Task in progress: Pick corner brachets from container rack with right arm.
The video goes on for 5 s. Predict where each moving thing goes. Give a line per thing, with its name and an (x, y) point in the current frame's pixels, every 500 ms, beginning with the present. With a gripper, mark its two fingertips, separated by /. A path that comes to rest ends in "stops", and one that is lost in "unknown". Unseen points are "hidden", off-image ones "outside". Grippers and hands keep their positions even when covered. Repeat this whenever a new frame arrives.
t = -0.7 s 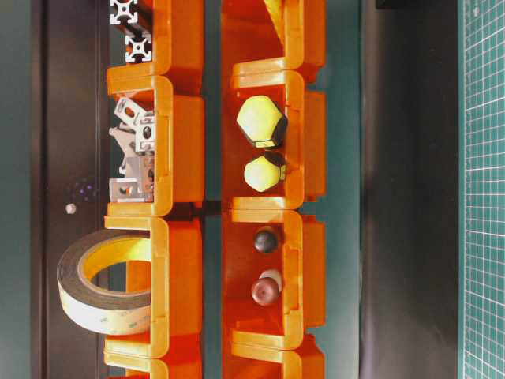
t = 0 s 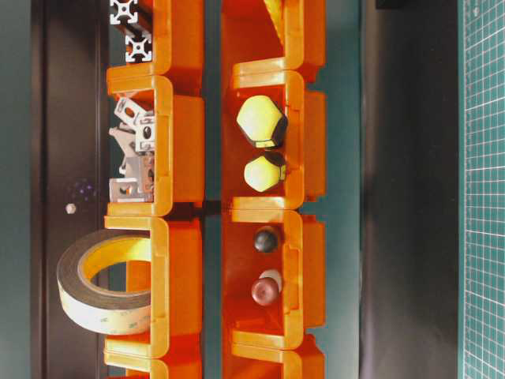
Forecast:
silver metal corner bracket: (128, 144) (128, 144) (128, 144) (128, 144) (129, 146) (129, 147) (125, 150) (112, 159) (97, 167) hidden hidden
black robot gripper: outside outside outside (80, 129)/(84, 126) (124, 141)/(129, 140) (129, 155)/(132, 151) (123, 161)/(125, 156) (106, 157)/(109, 156) (90, 163)/(94, 163) outside outside

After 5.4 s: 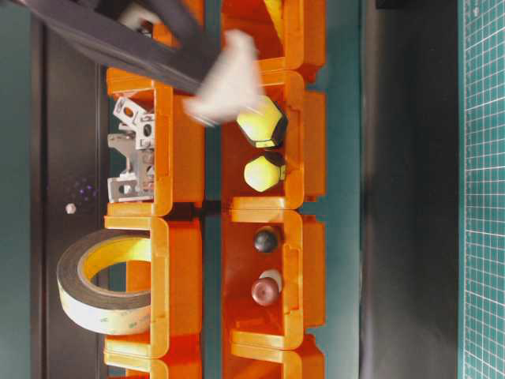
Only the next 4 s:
silver metal corner bracket: (229, 84) (336, 152) (434, 152) hidden hidden hidden hidden hidden hidden
black robot gripper: (219, 76)/(221, 81) (323, 143)/(319, 147) (424, 147)/(414, 153) (448, 148)/(416, 162) (350, 134)/(314, 148) (186, 99)/(170, 106) outside outside outside

